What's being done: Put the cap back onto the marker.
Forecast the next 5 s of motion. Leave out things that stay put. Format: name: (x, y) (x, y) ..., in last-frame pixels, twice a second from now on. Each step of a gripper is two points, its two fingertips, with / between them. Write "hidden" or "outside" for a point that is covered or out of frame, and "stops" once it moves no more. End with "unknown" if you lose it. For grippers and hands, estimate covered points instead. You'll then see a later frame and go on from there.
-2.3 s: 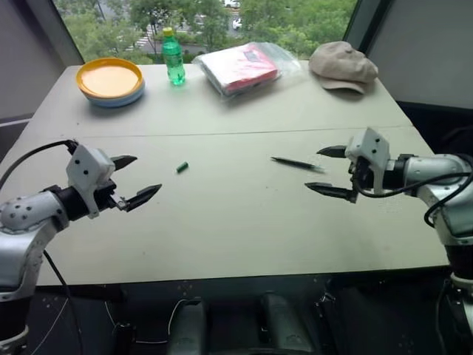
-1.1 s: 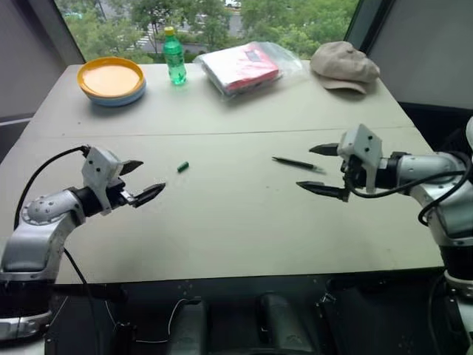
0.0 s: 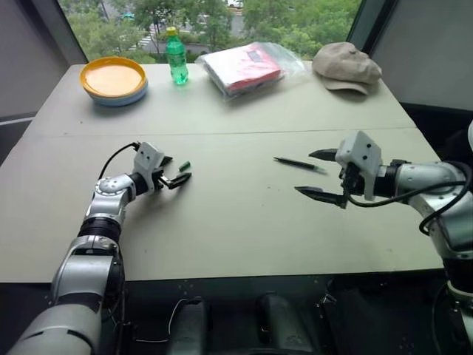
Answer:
green marker cap: (183, 167) (183, 167) (183, 168) (187, 171) (187, 171) (184, 171) (180, 169) (178, 168) (187, 167) (199, 166) (206, 169)
slim dark marker: (298, 164) (298, 164) (298, 164) (298, 164) (298, 164) (297, 164) (294, 163) (293, 165) (287, 164) (272, 166) (258, 166)
left gripper: (173, 158)/(191, 173) (177, 160)/(190, 171) (181, 164)/(188, 169) (186, 167)/(190, 173) (186, 167)/(190, 173) (183, 167)/(187, 173) (179, 166)/(184, 172) (177, 165)/(181, 171) (186, 164)/(190, 169) (199, 163)/(201, 169) (206, 166)/(208, 171)
right gripper: (308, 155)/(294, 188) (309, 157)/(293, 189) (310, 157)/(293, 189) (314, 152)/(297, 178) (311, 148)/(296, 168) (303, 150)/(288, 169) (299, 155)/(285, 173) (292, 161)/(287, 168) (285, 160)/(283, 166) (269, 162)/(268, 168) (255, 163)/(255, 169)

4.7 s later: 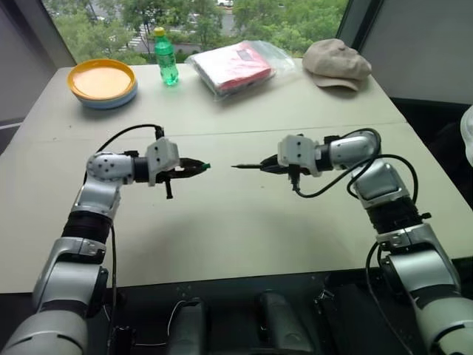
green marker cap: (204, 166) (207, 169) (209, 169) (211, 169) (211, 173) (213, 175) (216, 177) (216, 184) stops
slim dark marker: (264, 167) (256, 167) (253, 169) (250, 170) (250, 171) (249, 172) (245, 175) (245, 183) (243, 186) stops
left gripper: (205, 163)/(206, 169) (208, 165)/(209, 171) (210, 165)/(212, 171) (212, 166)/(214, 172) (213, 170)/(214, 175) (214, 172)/(215, 177) (217, 173)/(218, 179) (217, 180)/(218, 186) stops
right gripper: (260, 163)/(259, 169) (254, 163)/(253, 170) (250, 165)/(250, 172) (248, 167)/(248, 173) (248, 167)/(248, 174) (247, 168)/(247, 175) (245, 172)/(245, 178) (245, 179)/(245, 186) (244, 183)/(243, 189) stops

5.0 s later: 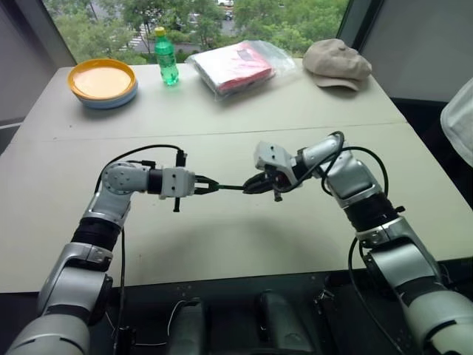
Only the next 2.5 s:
green marker cap: (216, 186) (215, 191) (242, 172) (282, 166) (321, 160) (333, 158)
slim dark marker: (243, 189) (242, 192) (269, 176) (300, 176) (331, 176) (341, 177)
left gripper: (219, 183)/(219, 189) (218, 177)/(217, 194) (188, 149)/(201, 182) (195, 152)/(209, 183) (202, 156)/(216, 184) (207, 159)/(221, 186)
right gripper: (243, 185)/(242, 192) (242, 188)/(242, 195) (269, 173)/(268, 179) (301, 173)/(298, 178) (333, 173)/(329, 178) (344, 174)/(338, 178)

